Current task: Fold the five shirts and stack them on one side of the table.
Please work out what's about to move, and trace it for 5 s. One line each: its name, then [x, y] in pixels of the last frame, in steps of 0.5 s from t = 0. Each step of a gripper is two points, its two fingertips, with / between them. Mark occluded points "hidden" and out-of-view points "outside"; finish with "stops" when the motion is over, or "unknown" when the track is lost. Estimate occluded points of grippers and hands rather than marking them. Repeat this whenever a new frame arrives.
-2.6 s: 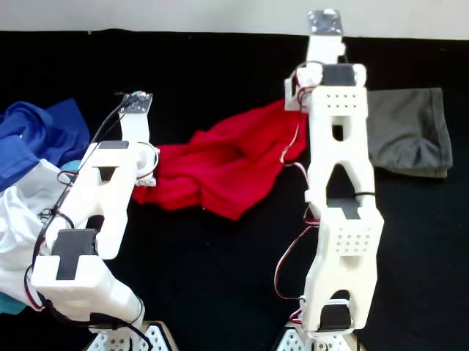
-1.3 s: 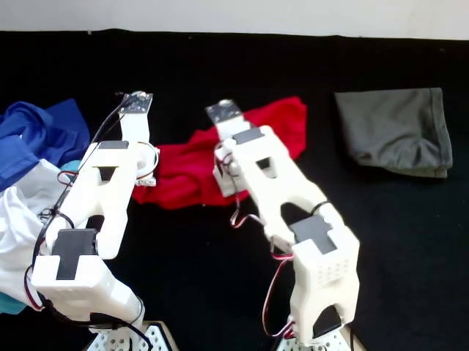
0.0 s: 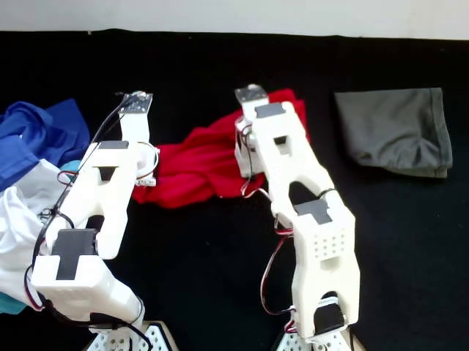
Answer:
red t-shirt: [225, 153] [225, 154] [225, 157] [225, 161] [224, 165] [224, 167] [221, 170] [222, 178] [223, 176] [229, 167] [229, 167]
right gripper: [256, 168]/[262, 167] [258, 170]/[268, 167] [257, 176]/[270, 172] [251, 188]/[266, 182] [246, 200]/[261, 192] [247, 199]/[255, 195] [248, 191]/[256, 186] [249, 207]/[266, 199] [263, 201]/[270, 199] [292, 163]/[299, 161] [261, 172]/[278, 165]

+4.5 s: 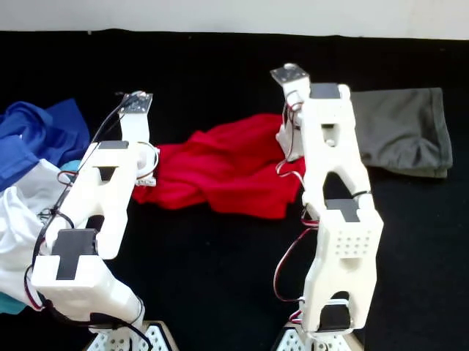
red t-shirt: [229, 167] [229, 167] [229, 167] [229, 167] [227, 163] [226, 160] [224, 137] [222, 114] [225, 132] [226, 152] [225, 156]
left gripper: [141, 180]/[146, 180] [141, 180]/[146, 180] [141, 180]/[146, 180] [141, 180]/[146, 180] [141, 180]/[146, 180] [141, 180]/[146, 180] [125, 153]/[131, 153] [109, 127]/[116, 127] [123, 166]/[153, 167] [151, 209]/[181, 212] [167, 226]/[191, 229]
right gripper: [292, 163]/[299, 161] [261, 172]/[278, 165] [255, 208]/[272, 200] [257, 205]/[264, 203] [269, 192]/[275, 189] [280, 178]/[286, 175] [304, 133]/[310, 131] [329, 88]/[335, 87] [339, 94]/[345, 93] [345, 112]/[351, 111] [344, 115]/[350, 113]

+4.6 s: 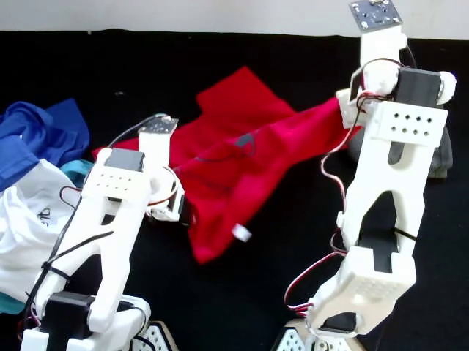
red t-shirt: [226, 156] [225, 156] [225, 156] [224, 156] [231, 133] [238, 111] [244, 99] [251, 102] [257, 105] [262, 136] [262, 144]
left gripper: [157, 217]/[187, 221] [170, 228]/[192, 231] [183, 239]/[197, 241] [196, 249]/[202, 251] [161, 197]/[167, 198] [126, 144]/[132, 144] [99, 111]/[105, 111] [83, 106]/[90, 106] [68, 101]/[75, 102] [51, 131]/[58, 133] [62, 139]/[70, 140]
right gripper: [347, 116]/[353, 114] [344, 115]/[350, 113] [341, 114]/[347, 113] [338, 113]/[344, 112] [355, 78]/[361, 77] [372, 43]/[379, 43] [388, 19]/[397, 19] [404, 12]/[413, 12] [419, 4]/[430, 4] [432, 29]/[443, 28] [418, 27]/[429, 26]

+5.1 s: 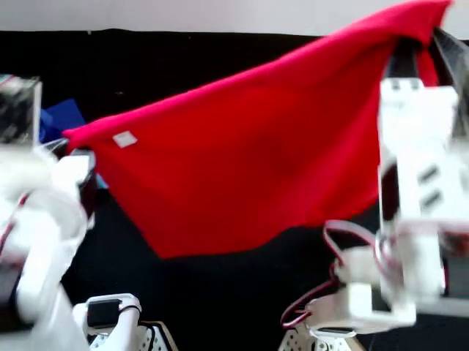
red t-shirt: [262, 145] [236, 125] [223, 114] [226, 126] [228, 131] [228, 132] [229, 133] [229, 132] [229, 131] [226, 122] [228, 113]
left gripper: [67, 138]/[75, 140] [95, 89]/[102, 90] [91, 61]/[96, 60] [110, 74]/[115, 74] [118, 85]/[124, 85] [121, 94]/[127, 94] [124, 98]/[129, 98] [125, 94]/[131, 94] [126, 91]/[132, 91] [117, 71]/[123, 71] [96, 64]/[103, 63]
right gripper: [414, 24]/[425, 23] [354, 13]/[362, 12] [319, 9]/[326, 8] [302, 33]/[309, 31] [296, 46]/[303, 44] [293, 54]/[300, 52] [292, 58]/[299, 56] [295, 56]/[302, 54] [298, 54]/[304, 51] [314, 32]/[320, 30] [342, 16]/[349, 14]

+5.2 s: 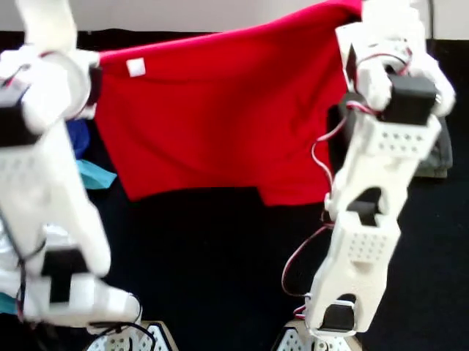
red t-shirt: [230, 111] [244, 139] [258, 166] [265, 186] [245, 176] [228, 168] [224, 169] [219, 171] stops
left gripper: [87, 67]/[94, 66] [70, 105]/[78, 105] [54, 143]/[61, 144] [44, 169]/[52, 170] [65, 144]/[73, 144] [84, 122]/[90, 122] [92, 112]/[99, 112] [101, 102]/[107, 101] [107, 102]/[113, 101] [112, 105]/[118, 104] [113, 120]/[119, 119]
right gripper: [355, 15]/[362, 13] [389, 68]/[398, 67] [423, 121]/[434, 122] [438, 153]/[450, 154] [380, 98]/[390, 98] [328, 58]/[337, 56] [301, 76]/[314, 71] [274, 93]/[290, 86] [278, 90]/[291, 84] [289, 81]/[298, 77] [295, 81]/[301, 79]

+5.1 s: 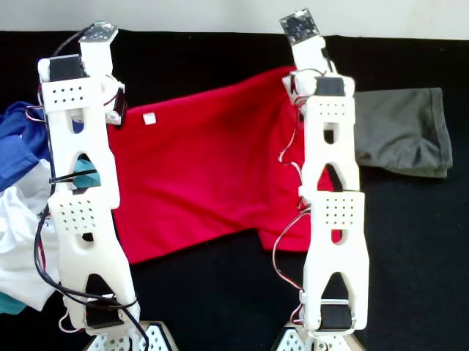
red t-shirt: [219, 168] [222, 181] [224, 190] [226, 197] [227, 200] [227, 200] [226, 201] [226, 201] [225, 200] [223, 180] [221, 174]
left gripper: [113, 124]/[119, 123] [109, 149]/[115, 149] [107, 187]/[113, 188] [116, 221]/[122, 223] [123, 230]/[131, 232] [119, 217]/[133, 221] [114, 201]/[135, 207] [128, 184]/[144, 187] [145, 186]/[151, 189] [140, 170]/[146, 172] [128, 150]/[136, 153]
right gripper: [295, 82]/[301, 80] [298, 115]/[303, 113] [307, 152]/[313, 150] [316, 201]/[322, 199] [323, 229]/[333, 226] [326, 232]/[342, 226] [325, 230]/[348, 223] [303, 205]/[324, 197] [290, 163]/[298, 161] [299, 133]/[305, 132] [305, 126]/[315, 124]

